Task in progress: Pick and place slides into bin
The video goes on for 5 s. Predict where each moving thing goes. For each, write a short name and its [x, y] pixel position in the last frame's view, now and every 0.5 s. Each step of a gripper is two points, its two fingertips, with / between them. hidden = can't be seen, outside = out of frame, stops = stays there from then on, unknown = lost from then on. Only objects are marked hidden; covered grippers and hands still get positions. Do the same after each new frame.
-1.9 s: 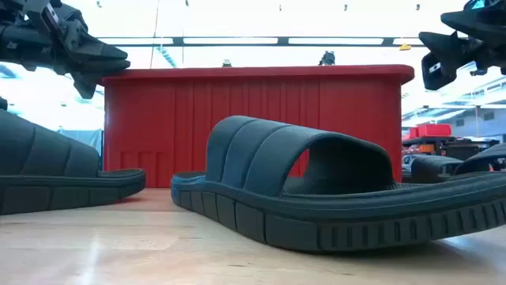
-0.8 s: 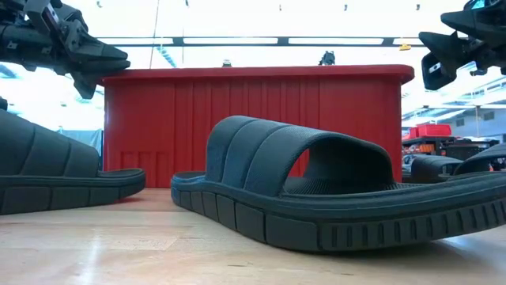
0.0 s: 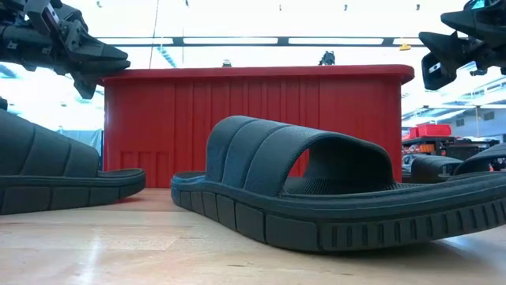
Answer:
robot's left gripper: [130, 65]/[127, 58] [130, 65]/[127, 57] [130, 65]/[127, 57] [130, 65]/[127, 58] [130, 62]/[128, 54] [131, 59]/[128, 51] outside outside outside [154, 3]/outside [153, 5]/outside
robot's right gripper: [442, 19]/[420, 37] [442, 19]/[420, 36] [442, 19]/[420, 36] [442, 19]/[420, 36] [442, 19]/[420, 37] [442, 19]/[420, 36] [442, 19]/[420, 36] [441, 21]/[420, 38] outside outside outside

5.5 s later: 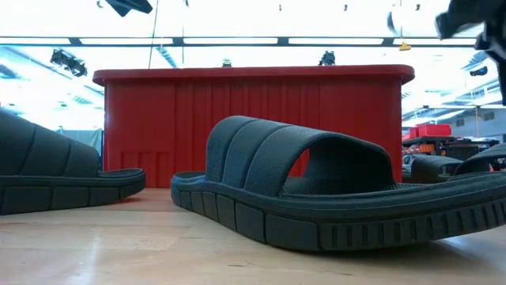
black slide sandal: [449, 178] [449, 178] [449, 178] [449, 178] [449, 178] [449, 178] [451, 176] [452, 174] [457, 175] [461, 177] [461, 177]
black slide sandal: [492, 176] [492, 176] [492, 176] [492, 176] [492, 176] [492, 176] [495, 176] [498, 176] [502, 177] stops
robot's right gripper: outside outside/[502, 129] [488, 145]/[479, 133] [468, 155]/[463, 144] [461, 170]/[457, 158] [464, 172]/[463, 167] [474, 181]/[472, 174] [490, 186]/[484, 176] [485, 178]/[478, 168] [470, 175]/[466, 167] [475, 178]/[471, 169]

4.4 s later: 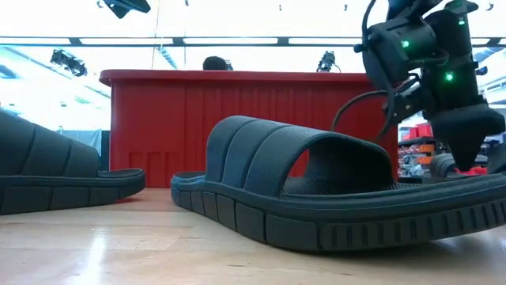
black slide sandal: [461, 177] [461, 177] [461, 177] [460, 177] [459, 177] [459, 175] [456, 168] [451, 127] [431, 50] [348, 20] hidden
red plastic bin: [255, 129] [255, 129] [255, 129] [255, 129] [255, 129] [255, 129] [254, 129] [251, 128] [240, 122] stops
robot's right gripper: [465, 170]/[461, 162] [479, 179]/[475, 170] [473, 178]/[470, 168] [480, 192]/[480, 183] [481, 193]/[481, 184] [480, 193]/[481, 186] [464, 182]/[464, 181] [440, 99]/[440, 99] outside outside outside

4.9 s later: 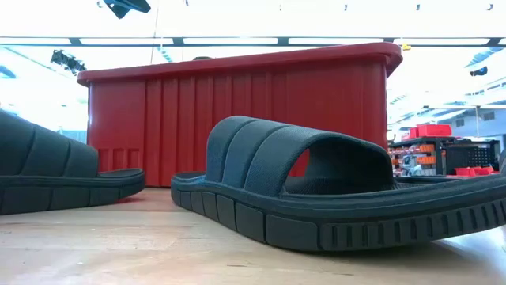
red plastic bin: [240, 121] [240, 121] [240, 121] [241, 121] [244, 123] [248, 124] stops
robot's left gripper: [148, 10]/[147, 7] [148, 10]/[146, 7] [148, 10]/[146, 7] [148, 10]/[147, 7] [150, 8]/[148, 4] [155, 1]/outside outside outside [98, 38]/[90, 22] outside outside
robot's right gripper: outside outside outside [299, 86]/[300, 86] [312, 133]/[312, 133] [333, 140]/[334, 140] [333, 140]/[337, 138] [332, 102]/[338, 102] [308, 19]/[311, 26] [300, 4]/[300, 13] [298, 9]/[298, 19]

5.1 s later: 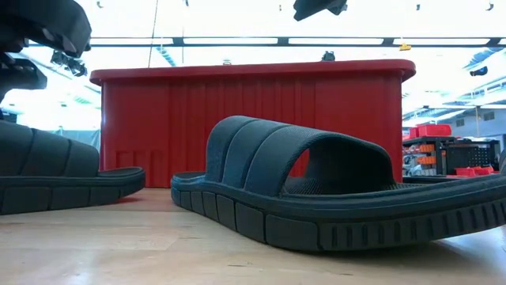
black slide sandal: [37, 171] [38, 170] [36, 169] [37, 169] [42, 170] [43, 168] [50, 96] hidden hidden [180, 6] [190, 60]
robot's left gripper: outside outside [32, 97]/[4, 87] [8, 119]/outside [39, 134]/[1, 137] [42, 150]/[18, 160] [41, 71]/[38, 71] outside outside outside [209, 49]/[209, 50]
robot's right gripper: [297, 8]/[297, 17] [297, 8]/[297, 17] [297, 8]/[297, 17] [297, 8]/[297, 17] [297, 8]/[297, 17] [297, 8]/[297, 17] [297, 7]/[296, 16] outside outside outside outside

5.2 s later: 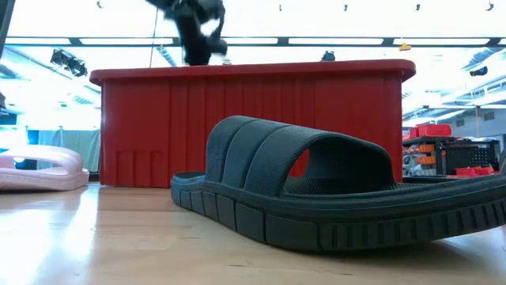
black slide sandal: [504, 180] [504, 180] [504, 180] [504, 180] [504, 180] [504, 180] [504, 180] [504, 180] [504, 180] [500, 137] [494, 84]
robot's left gripper: [206, 84]/[206, 84] [185, 124]/[185, 125] [184, 129]/[186, 134] [191, 109]/[195, 116] [199, 29]/[203, 23] [190, 24]/[190, 7] [182, 82]/[173, 49] [201, 75]/[193, 42] [200, 75]/[192, 44] [192, 72]/[182, 39] [186, 66]/[176, 36]
robot's right gripper: outside outside outside outside [348, 56]/[351, 65] outside outside outside outside outside outside

